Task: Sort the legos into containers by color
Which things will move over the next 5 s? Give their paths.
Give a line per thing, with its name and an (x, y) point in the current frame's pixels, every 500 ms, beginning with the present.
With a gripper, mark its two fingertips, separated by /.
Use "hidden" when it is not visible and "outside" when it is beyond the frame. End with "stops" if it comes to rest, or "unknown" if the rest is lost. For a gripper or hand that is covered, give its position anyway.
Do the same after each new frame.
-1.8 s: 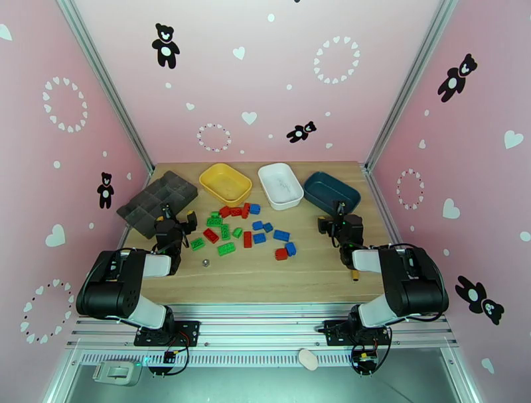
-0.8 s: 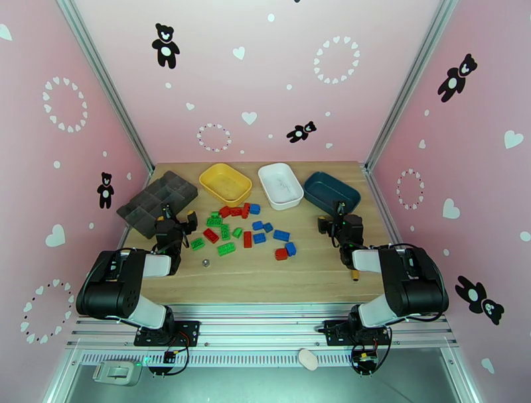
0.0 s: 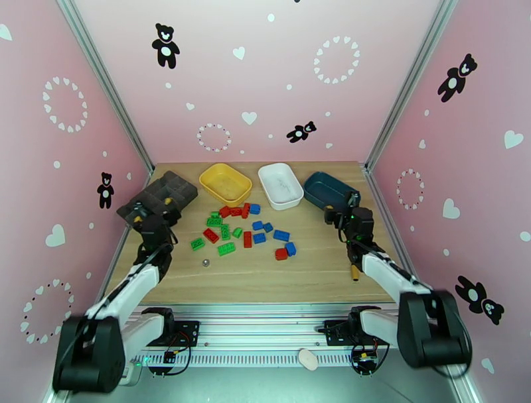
blue lego brick: (290, 249) (290, 249) (290, 249) (290, 249) (290, 249) (290, 249) (290, 249) (293, 246) (296, 243) (309, 228) (332, 205)
left gripper: (138, 219)/(168, 201) (133, 220)/(164, 212) (163, 227)/(191, 226) (193, 234)/(217, 239) (218, 239)/(238, 249) (219, 238)/(240, 248) (220, 237)/(241, 247) (230, 232)/(251, 241) (241, 226)/(262, 234) (267, 206)/(288, 215) (300, 184)/(319, 194)
right gripper: (329, 207)/(356, 211) (336, 211)/(362, 217) (317, 225)/(339, 226) (299, 239)/(317, 234) (284, 249)/(299, 242) (283, 249)/(298, 243) (283, 248)/(297, 244) (286, 246)/(299, 242) (290, 244)/(301, 240) (304, 229)/(314, 226) (327, 204)/(337, 203)

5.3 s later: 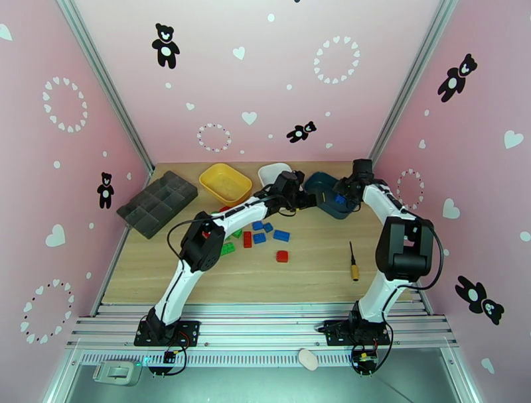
blue lego brick: (340, 198) (327, 199) (327, 199) (327, 199) (327, 199) (327, 199) hidden (327, 199) hidden hidden (326, 199)
long blue lego brick: (281, 236) (281, 236) hidden hidden (285, 234) (293, 230) (321, 212) (336, 204) hidden hidden (334, 201)
left gripper: (304, 187)/(324, 197) (273, 197)/(294, 206) (240, 222)/(261, 231) (224, 234)/(245, 242) (230, 230)/(250, 239) (248, 218)/(269, 226) (289, 182)/(309, 190) (300, 184)/(320, 194) (277, 195)/(297, 204) (244, 210)/(265, 217) (223, 226)/(244, 234)
right gripper: (335, 197)/(345, 198) (324, 192)/(341, 194) (291, 227)/(307, 223) (276, 240)/(290, 235) (280, 236)/(291, 231) (288, 231)/(299, 228) (316, 212)/(326, 210) (330, 200)/(343, 202) (317, 200)/(333, 200) (293, 210)/(309, 206) (265, 233)/(279, 226)

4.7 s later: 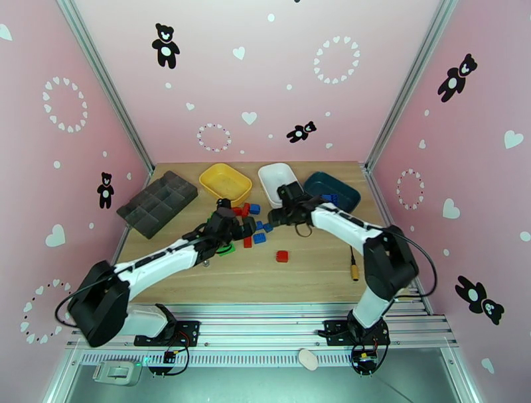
blue lego brick: (260, 238) hidden hidden hidden hidden hidden hidden (342, 206) hidden hidden hidden
left gripper: (231, 220)/(252, 227) (218, 230)/(238, 238) (214, 233)/(235, 241) (216, 234)/(237, 242) (235, 224)/(255, 232) (262, 207)/(283, 216) (291, 188)/(311, 197) (290, 185)/(310, 194) (269, 190)/(290, 198) (243, 206)/(264, 213) (231, 217)/(252, 223)
right gripper: (275, 222)/(290, 216) (258, 240)/(272, 232) (255, 241)/(266, 235) (255, 240)/(265, 235) (270, 234)/(280, 230) (298, 223)/(308, 220) (329, 209)/(340, 208) (333, 199)/(347, 201) (314, 197)/(330, 198) (285, 212)/(301, 207) (270, 224)/(284, 217)

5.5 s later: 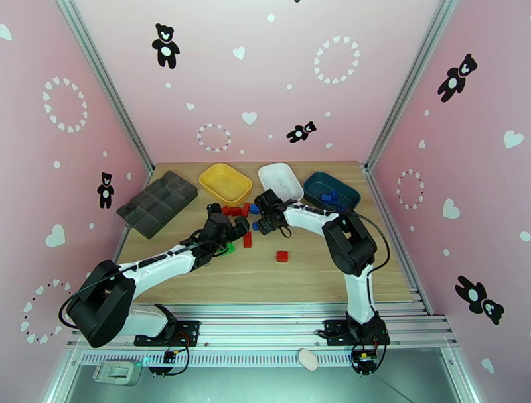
left gripper: (224, 221)/(245, 227) (225, 221)/(245, 227) (233, 217)/(254, 223) (268, 200)/(288, 206) (284, 192)/(304, 200) (295, 188)/(315, 196) (277, 198)/(297, 207) (240, 217)/(260, 226) (224, 230)/(244, 240) (212, 236)/(233, 245) (223, 228)/(243, 237)
right gripper: (263, 231)/(275, 223) (264, 230)/(272, 224) (269, 228)/(277, 223) (301, 214)/(310, 211) (316, 205)/(327, 204) (325, 198)/(339, 199) (310, 202)/(325, 202) (279, 214)/(295, 210) (260, 226)/(274, 220) (252, 228)/(262, 223) (261, 225)/(270, 220)

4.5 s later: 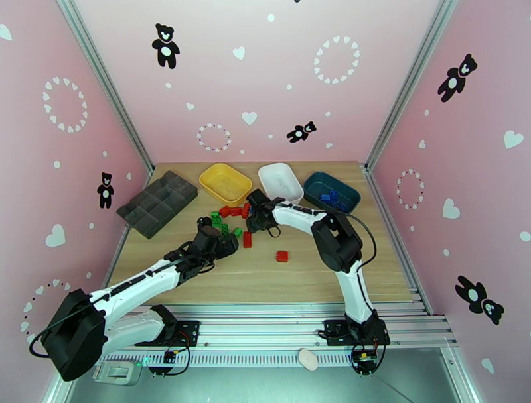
left gripper: (212, 236)/(233, 245) (223, 228)/(243, 237) (241, 217)/(262, 227) (281, 202)/(300, 212) (265, 210)/(284, 220) (248, 217)/(267, 228) (236, 224)/(256, 235) (231, 230)/(250, 240) (238, 224)/(257, 235) (251, 200)/(271, 207) (248, 189)/(268, 195)
right gripper: (252, 228)/(262, 223) (261, 225)/(270, 220) (278, 217)/(288, 214) (317, 201)/(328, 200) (303, 215)/(315, 212) (288, 228)/(303, 224) (279, 245)/(294, 239) (274, 259)/(289, 253) (279, 252)/(290, 247) (285, 215)/(295, 212) (283, 189)/(295, 187)

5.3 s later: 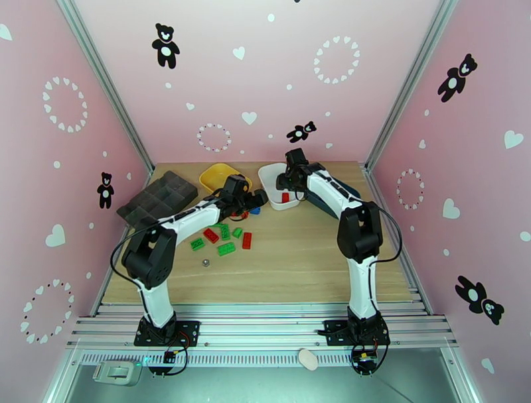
long red lego brick: (246, 240) (246, 240) (246, 240) (246, 240) hidden hidden (285, 190) (270, 177) hidden (270, 177) (270, 177)
left gripper: (244, 192)/(264, 198) (225, 206)/(246, 213) (208, 230)/(228, 238) (199, 239)/(220, 246) (210, 231)/(231, 238) (244, 202)/(265, 208) (251, 184)/(271, 188) (239, 193)/(260, 198) (217, 210)/(237, 215) (205, 227)/(225, 233) (200, 233)/(220, 238)
right gripper: (280, 188)/(295, 187) (269, 205)/(285, 201) (241, 234)/(255, 228) (241, 243)/(252, 238) (254, 240)/(263, 236) (280, 213)/(289, 210) (280, 186)/(293, 184) (278, 192)/(293, 189) (255, 206)/(270, 201) (241, 221)/(255, 215) (237, 226)/(251, 219)

